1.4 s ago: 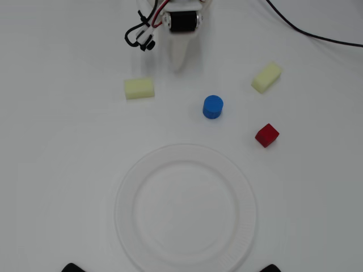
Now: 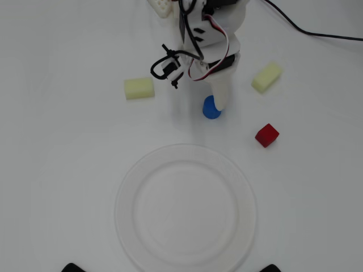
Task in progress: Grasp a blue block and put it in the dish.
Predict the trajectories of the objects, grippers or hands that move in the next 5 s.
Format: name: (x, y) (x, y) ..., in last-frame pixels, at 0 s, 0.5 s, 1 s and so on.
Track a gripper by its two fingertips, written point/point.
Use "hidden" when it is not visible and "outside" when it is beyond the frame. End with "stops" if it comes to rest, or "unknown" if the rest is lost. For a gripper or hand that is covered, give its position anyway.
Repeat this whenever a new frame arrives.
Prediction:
blue cylindrical block: (213, 107) (211, 105) (209, 102) (190, 113) (184, 147) (182, 170) (184, 178) stops
white robot gripper: (220, 110)/(200, 92) (219, 112)/(202, 97) (218, 114)/(203, 103) (199, 126)/(185, 114) (193, 159)/(178, 147) (190, 183)/(176, 170) (192, 189)/(175, 172) (198, 164)/(178, 140) (207, 80)/(184, 74) (199, 87)/(183, 78) (193, 81)/(183, 74)

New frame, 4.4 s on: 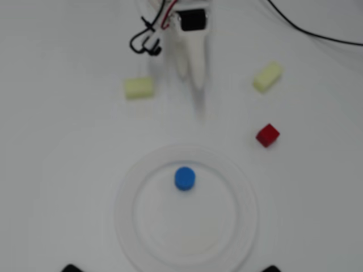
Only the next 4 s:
white robot gripper: (200, 88)/(183, 79) (194, 83)/(183, 75) (189, 77)/(183, 72) (184, 71)/(183, 68) stops

